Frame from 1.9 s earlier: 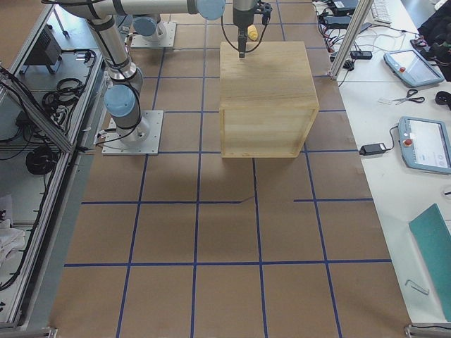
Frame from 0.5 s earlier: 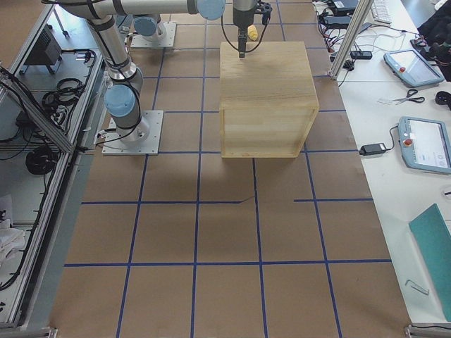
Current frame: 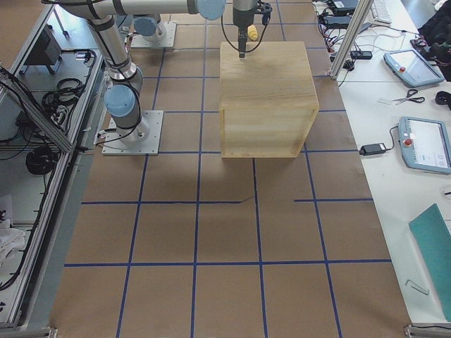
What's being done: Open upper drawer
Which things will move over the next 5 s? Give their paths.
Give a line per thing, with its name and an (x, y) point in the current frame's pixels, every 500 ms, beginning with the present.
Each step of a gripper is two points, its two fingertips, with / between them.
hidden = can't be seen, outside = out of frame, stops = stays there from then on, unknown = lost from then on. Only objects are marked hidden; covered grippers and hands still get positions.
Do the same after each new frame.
right gripper: outside outside outside outside (255, 32)/(251, 27) (257, 37)/(252, 32) (259, 41)/(253, 37) (260, 43)/(253, 40) (260, 45)/(253, 42) stops

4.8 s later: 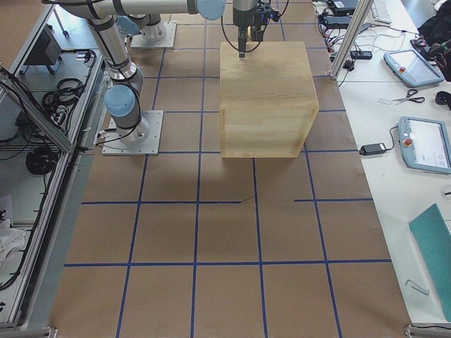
wooden drawer: hidden hidden hidden hidden hidden hidden hidden (264, 54) (264, 50) (264, 47) (264, 45)
right gripper: (260, 48)/(253, 44) (260, 48)/(253, 44) (261, 48)/(254, 44) (261, 48)/(255, 44) (262, 46)/(257, 43) (263, 44)/(258, 42) (264, 43)/(259, 40) (266, 40)/(261, 37) (268, 36)/(263, 33) (269, 33)/(264, 30) (269, 30)/(264, 27)

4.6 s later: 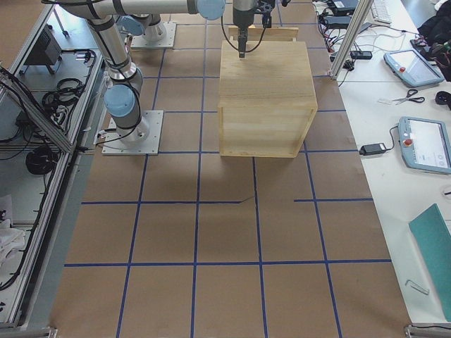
right gripper: (269, 32)/(264, 29) (269, 29)/(264, 27) (268, 27)/(264, 24) (267, 25)/(263, 22) (265, 22)/(260, 19) (261, 19)/(257, 16) (258, 17)/(254, 14) outside outside outside outside

